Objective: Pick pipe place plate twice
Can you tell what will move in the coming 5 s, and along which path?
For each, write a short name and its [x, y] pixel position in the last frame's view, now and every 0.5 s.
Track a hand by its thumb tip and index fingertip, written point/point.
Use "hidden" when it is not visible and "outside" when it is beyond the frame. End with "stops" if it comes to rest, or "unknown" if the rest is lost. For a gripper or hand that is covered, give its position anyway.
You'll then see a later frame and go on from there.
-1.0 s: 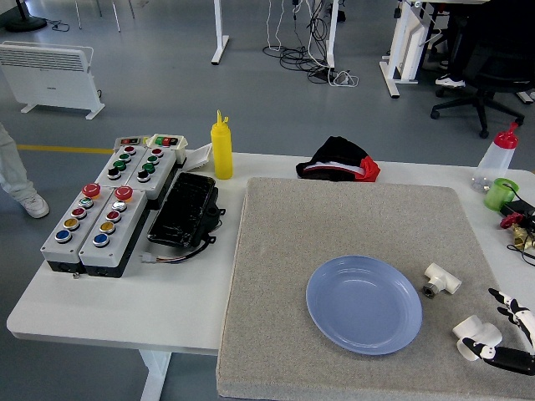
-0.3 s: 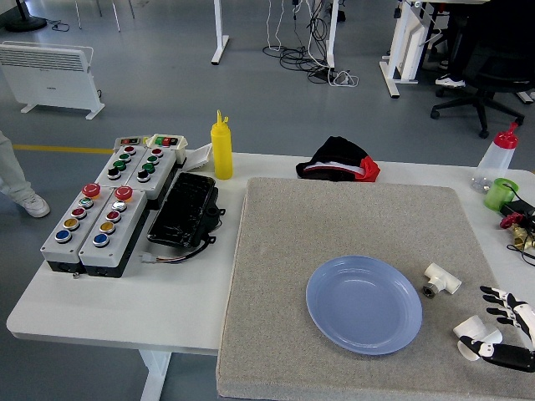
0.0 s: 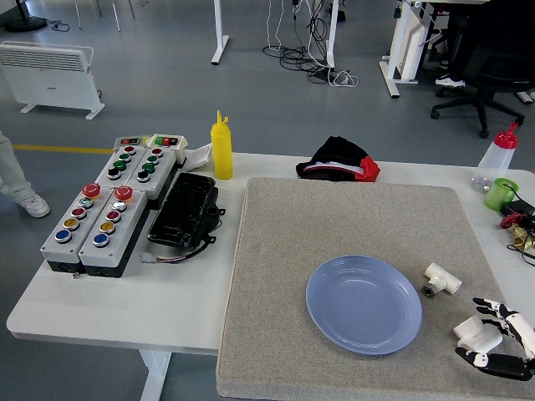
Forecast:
large white pipe tee fitting: [477, 337] [478, 337] [476, 333] [439, 299] [399, 298] [385, 311] [388, 315] stops
black and white five-fingered robot hand: [457, 350]/[474, 300] [461, 347]/[473, 305] [459, 339]/[466, 306] [424, 309]/[431, 272] [385, 312]/[388, 273] [374, 319]/[377, 270] [409, 294]/[413, 244] [433, 292]/[434, 245] [425, 294]/[429, 250] [426, 291]/[430, 253] [428, 281]/[429, 253]

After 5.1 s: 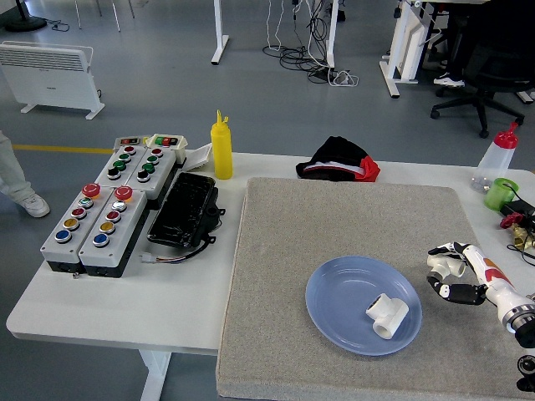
small white pipe tee with metal threaded end: [444, 268] [395, 248] [350, 279] [343, 291] [348, 291] stops
black and white five-fingered robot hand: [429, 278]/[429, 252] [382, 263]/[380, 232] [347, 295]/[340, 253] [366, 277]/[369, 227] [406, 231]/[430, 180] [488, 243]/[492, 199] outside outside outside outside [523, 264]/[531, 251]

